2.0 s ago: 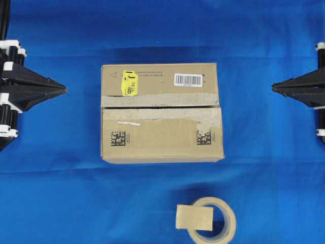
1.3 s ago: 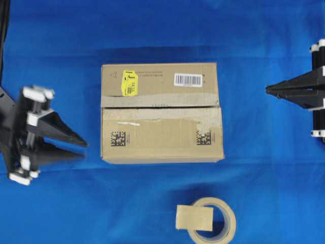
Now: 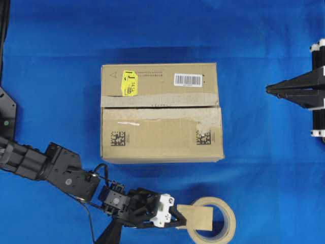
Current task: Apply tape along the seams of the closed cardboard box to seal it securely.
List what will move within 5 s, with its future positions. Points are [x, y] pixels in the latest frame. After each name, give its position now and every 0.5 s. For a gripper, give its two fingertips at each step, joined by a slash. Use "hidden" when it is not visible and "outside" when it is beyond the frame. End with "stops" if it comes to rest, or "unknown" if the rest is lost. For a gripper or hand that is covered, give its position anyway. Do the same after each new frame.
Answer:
beige tape strip: [194, 218] [194, 218] [191, 219] [188, 220] [187, 178] [185, 136] [180, 116] [170, 111] [163, 108] stops
robot's left gripper: [186, 227]/[171, 227] [184, 225]/[176, 225] [177, 223]/[175, 223] [181, 226]/[180, 225] [184, 171]/[183, 171] [178, 133]/[176, 134] [175, 108]/[174, 109] [159, 106]/[158, 107] [146, 115]/[145, 115] [146, 110]/[144, 111] [146, 111]/[144, 111]
robot's right gripper: [277, 96]/[276, 84] [276, 96]/[275, 84] [274, 97]/[273, 85] [274, 97]/[273, 85] [275, 95]/[274, 82] [275, 94]/[274, 81] [275, 94]/[274, 81] [270, 87]/[270, 75] [268, 85]/[268, 73] [254, 87]/[254, 75] [209, 110]/[208, 75]

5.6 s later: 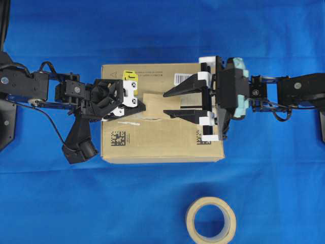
robot's left gripper: [146, 111]/[144, 111] [146, 111]/[144, 111] [146, 110]/[144, 111] [158, 106]/[140, 112] [156, 105]/[137, 111] [158, 107]/[137, 113] [156, 108]/[135, 113] [155, 108]/[133, 114] [152, 95]/[137, 109] [149, 99]/[149, 101] [158, 106]/[158, 108]
robot's right gripper: [172, 118]/[172, 88] [171, 120]/[171, 92] [173, 119]/[174, 92] [172, 119]/[174, 92] [172, 120]/[174, 92] [174, 121]/[175, 93] [175, 121]/[176, 94] [176, 123]/[177, 96] [178, 124]/[179, 95] [176, 94]/[176, 84] [159, 98]/[160, 88]

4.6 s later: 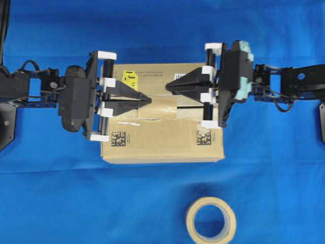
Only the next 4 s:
robot's left gripper: [150, 100]/[150, 102] [158, 107]/[158, 109] [153, 105]/[153, 107] [144, 107]/[144, 108] [145, 109]/[145, 111] [159, 118]/[159, 120] [145, 121]/[145, 123] [135, 120]/[135, 122] [140, 115]/[140, 117]
robot's right gripper: [174, 93]/[175, 83] [157, 98]/[158, 89] [160, 107]/[161, 98] [173, 114]/[174, 105] [180, 113]/[180, 104] [161, 112]/[161, 103] [164, 117]/[165, 109] [183, 124]/[184, 116] [186, 121]/[186, 111]

